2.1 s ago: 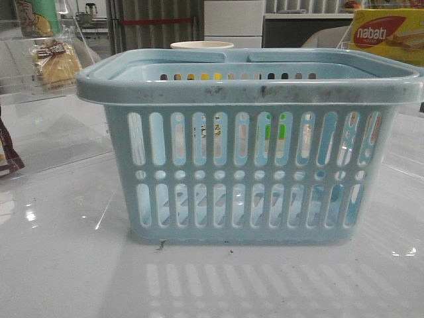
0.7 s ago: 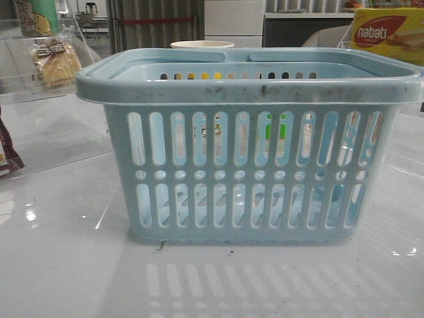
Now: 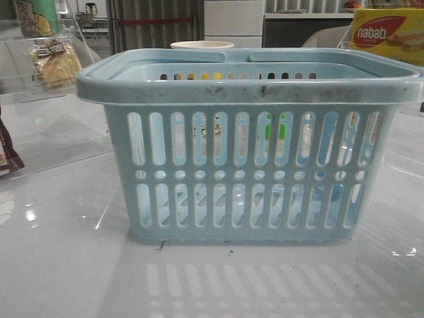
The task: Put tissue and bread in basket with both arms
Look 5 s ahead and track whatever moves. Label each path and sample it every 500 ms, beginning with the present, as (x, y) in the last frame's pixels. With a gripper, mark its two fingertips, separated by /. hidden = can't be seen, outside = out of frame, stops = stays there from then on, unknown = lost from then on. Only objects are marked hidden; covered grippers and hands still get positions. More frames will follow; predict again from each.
black tissue pack: (423, 107) (423, 107) (423, 107) (423, 107) (423, 107) (422, 92) (421, 38) hidden (282, 54) (299, 180) (297, 186)
right gripper: outside outside outside outside outside outside outside outside (264, 21)/(303, 13) (259, 13)/(322, 6) outside

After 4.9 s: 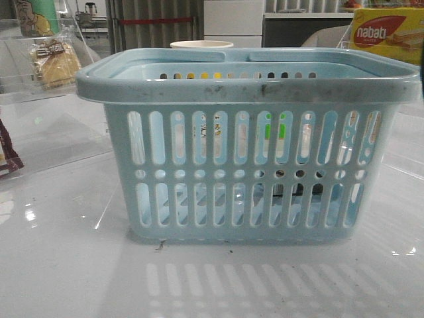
bread in clear wrapper: (56, 63) (56, 63) (56, 63) (57, 61) (42, 16) (90, 2) (183, 5) (212, 151) (221, 171) stops
left gripper: outside outside (51, 56)/(6, 56) (50, 63)/(28, 63) outside outside outside (229, 36)/(193, 29) outside outside outside

